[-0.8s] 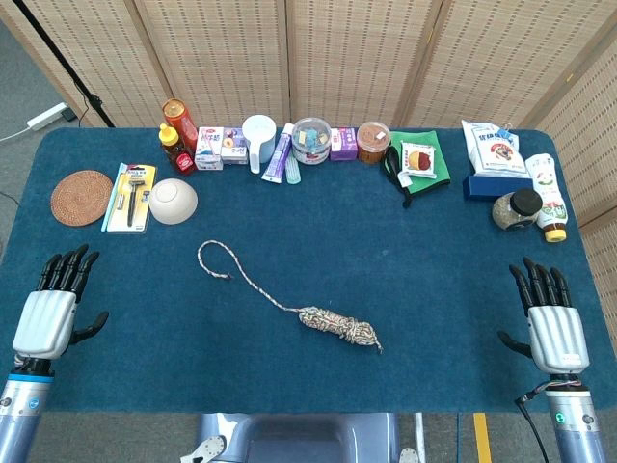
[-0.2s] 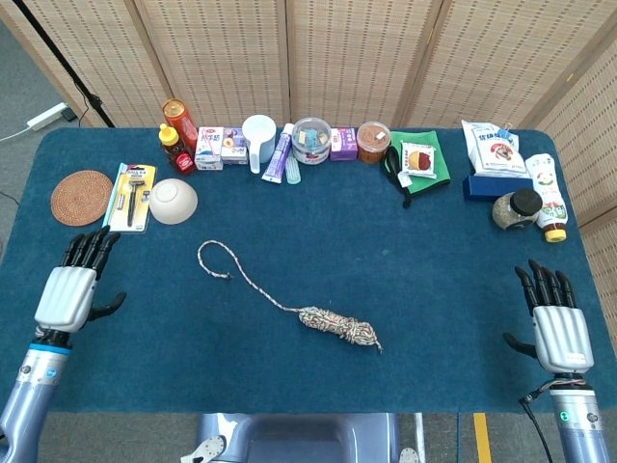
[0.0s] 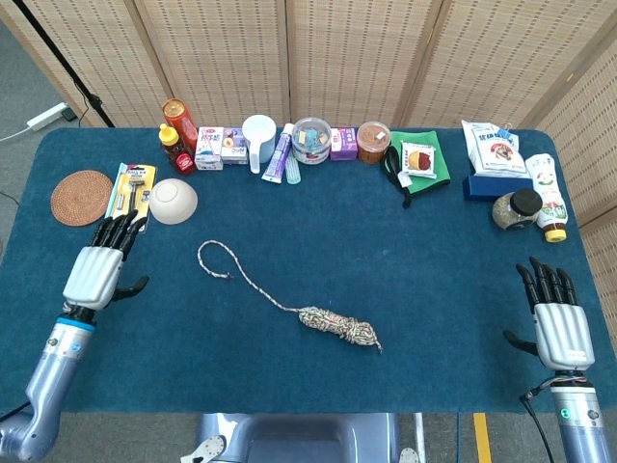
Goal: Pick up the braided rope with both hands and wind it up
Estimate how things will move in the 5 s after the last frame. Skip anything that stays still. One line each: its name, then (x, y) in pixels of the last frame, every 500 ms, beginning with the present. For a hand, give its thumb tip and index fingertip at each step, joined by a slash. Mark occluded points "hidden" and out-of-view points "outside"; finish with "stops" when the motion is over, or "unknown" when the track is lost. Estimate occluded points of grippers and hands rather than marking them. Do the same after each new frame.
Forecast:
left robot hand: (148, 278)/(146, 219) (183, 259)/(188, 213) (208, 251)/(216, 220) (223, 252)/(229, 234) (229, 252)/(232, 242) (229, 251)/(232, 244) (229, 249)/(231, 243) (228, 242)/(230, 237) (228, 228)/(230, 222) (234, 219)/(236, 213) (238, 216)/(240, 211)
right robot hand: (504, 332)/(518, 265) (506, 331)/(518, 265) (506, 331)/(518, 265) (505, 331)/(517, 265) (506, 331)/(519, 264) (505, 331)/(518, 264) (503, 332)/(515, 265) (490, 332)/(497, 264) (449, 330)/(442, 264) (405, 339)/(382, 275) (380, 352)/(354, 287)

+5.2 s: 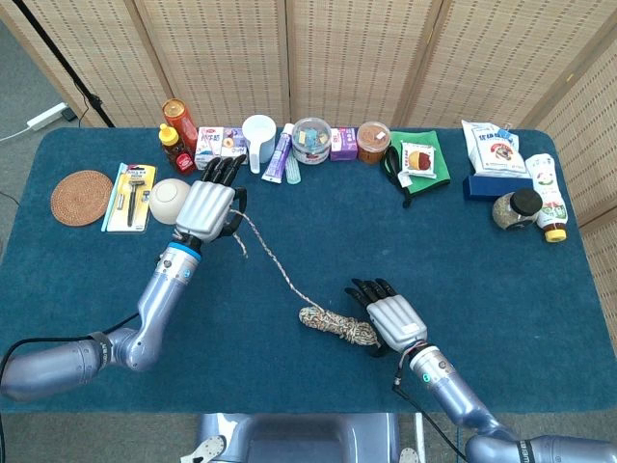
braided rope bundle: (320, 311) (320, 310) (320, 310) (314, 316) (309, 318) (294, 315) (300, 276) (312, 241) (313, 246) (310, 262) (297, 281)
left robot hand: (240, 215)/(242, 210) (242, 214)/(244, 209) (245, 212)/(247, 207) (252, 209)/(254, 205) (252, 209)/(254, 205) (260, 213)/(262, 208) (263, 231)/(265, 227) (262, 245)/(264, 240) (282, 235)/(284, 229) (307, 222)/(309, 217) (312, 214)/(314, 208)
right robot hand: (372, 353)/(346, 289) (358, 345)/(340, 291) (357, 341)/(347, 310) (351, 347)/(339, 317) (341, 347)/(333, 319) (321, 345)/(312, 316) (316, 301)/(319, 270) (327, 261)/(334, 236) (328, 266)/(333, 243) (324, 284)/(327, 262) (312, 306)/(312, 283)

